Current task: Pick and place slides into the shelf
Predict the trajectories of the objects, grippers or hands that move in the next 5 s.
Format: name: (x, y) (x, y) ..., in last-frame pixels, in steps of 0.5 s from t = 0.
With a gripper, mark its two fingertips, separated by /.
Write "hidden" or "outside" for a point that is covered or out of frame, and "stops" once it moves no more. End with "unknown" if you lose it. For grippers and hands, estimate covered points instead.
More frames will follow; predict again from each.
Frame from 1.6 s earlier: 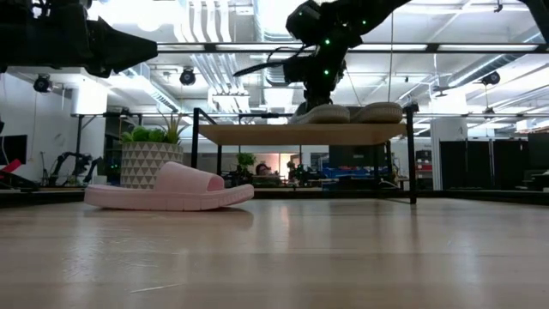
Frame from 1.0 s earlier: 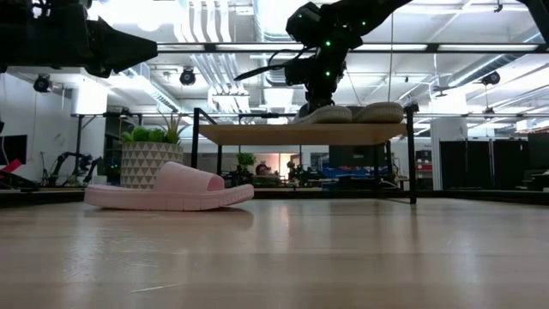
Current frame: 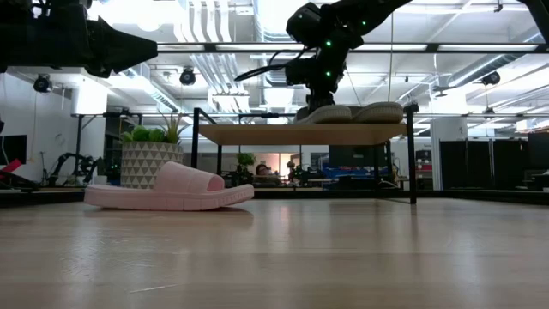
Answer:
robot's left gripper: (153, 54)/(153, 50) (153, 54)/(153, 50) (153, 54)/(153, 50) (153, 54)/(153, 50) (153, 54)/(153, 50) (153, 54)/(153, 50) (153, 55)/(153, 51) (153, 56)/(153, 52) (157, 73)/(157, 65) (161, 108)/(163, 89) (157, 135)/(162, 114)
robot's right gripper: (311, 116)/(311, 111) (314, 115)/(314, 108) (316, 106)/(317, 99) (316, 106)/(317, 100) (320, 109)/(321, 103) (317, 110)/(321, 102) (300, 69)/(305, 70) (318, 41)/(320, 48) (328, 51)/(328, 58) stops

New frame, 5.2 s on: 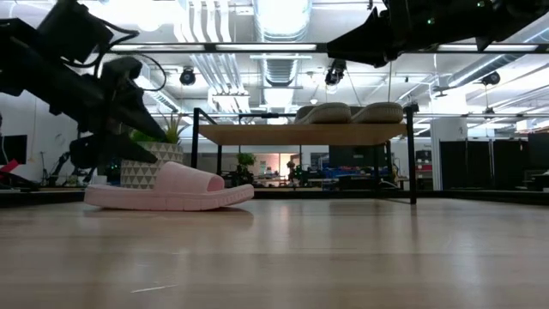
pink slide sandal: (169, 190) (169, 190) (169, 190) (167, 179) (167, 148) (174, 119) (175, 112) (176, 104) (177, 101) (179, 99) (183, 96)
robot's left gripper: (157, 148)/(164, 130) (169, 163)/(179, 145) (182, 171)/(191, 155) (184, 152)/(185, 151) (177, 102)/(177, 102) (170, 78)/(170, 78) (174, 64)/(174, 64) (176, 56)/(176, 56) (178, 53)/(178, 53) (180, 52)/(180, 52) (181, 52)/(178, 47)
robot's right gripper: (326, 49)/(327, 55) (326, 51)/(327, 56) (327, 56)/(328, 61) (327, 56)/(328, 61) (333, 37)/(326, 33) (315, 57)/(302, 35) (267, 89)/(257, 63) (254, 90)/(243, 65) (247, 78)/(236, 53) (244, 75)/(237, 58) (243, 72)/(242, 70)

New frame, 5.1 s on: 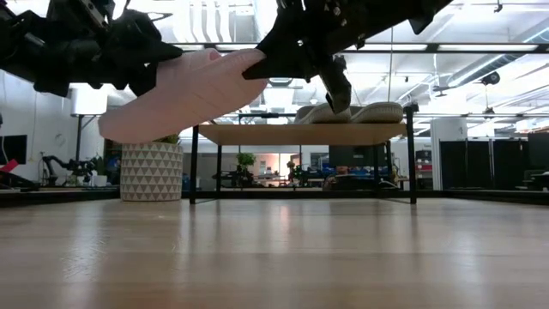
pink slide sandal: (184, 95) (205, 86) (227, 77) (250, 45) (262, 43) (266, 65) (271, 88) (275, 106) stops
robot's left gripper: (184, 55)/(177, 45) (193, 52)/(168, 22) (185, 21)/outside (168, 2)/outside (169, 32)/(165, 19) (161, 40)/(156, 29) (148, 47)/(140, 37) (142, 49)/(134, 38) (143, 49)/(134, 39) (145, 53)/(136, 44) (147, 56)/(138, 48)
robot's right gripper: (243, 72)/(242, 70) (255, 57)/(254, 55) (276, 59)/(275, 56) (290, 3)/(290, 2) (288, 1)/(290, 1) (271, 31)/(272, 30) (266, 67)/(267, 66) (272, 86)/(272, 85) (270, 93)/(271, 91) (271, 96)/(273, 90) (270, 100)/(277, 87)

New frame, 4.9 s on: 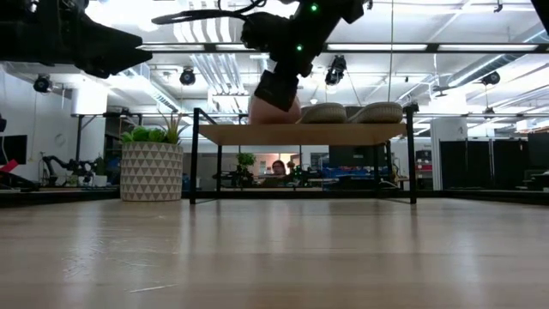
robot's right gripper: (269, 98)/(274, 87) (270, 105)/(278, 93) (264, 90)/(271, 83) (276, 91)/(276, 78) (280, 108)/(280, 96) (280, 108)/(280, 101) (282, 99)/(282, 99) (282, 86)/(282, 86) (286, 88)/(286, 88) (284, 93)/(284, 93) (281, 96)/(282, 94)

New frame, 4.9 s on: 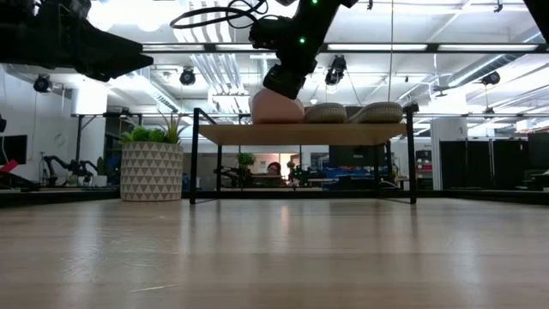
robot's left gripper: (147, 61)/(138, 54) (147, 62)/(138, 54) (147, 62)/(138, 55) (147, 65)/(138, 57) (147, 83)/(134, 68) (142, 88)/(130, 64) (58, 110)/(41, 57) outside outside outside outside
robot's right gripper: (281, 96)/(282, 94) (279, 100)/(284, 90) (278, 99)/(284, 86) (266, 79)/(272, 69) (278, 37)/(282, 26) (328, 42)/(332, 38) (334, 31)/(335, 31) (332, 42)/(334, 42) stops

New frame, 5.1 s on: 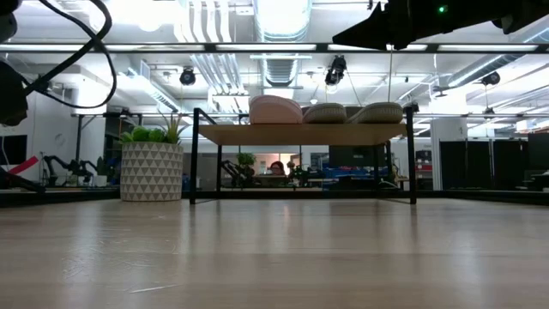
pink slide sandal: hidden hidden (82, 100) (118, 81) (154, 61) (158, 56) (166, 49) (174, 36) (180, 20) (203, 14) (238, 14)
robot's left gripper: outside outside (95, 55)/(95, 55) (153, 14)/(153, 14) (154, 15)/(154, 15) (155, 9)/(155, 9) (164, 1)/(164, 1) outside outside outside outside
robot's right gripper: (332, 42)/(334, 42) (332, 42)/(334, 42) (331, 36)/(332, 36) (323, 0)/outside (291, 9)/outside (249, 33)/(236, 4) (237, 21)/outside (236, 20)/outside (232, 9)/(231, 6) outside outside

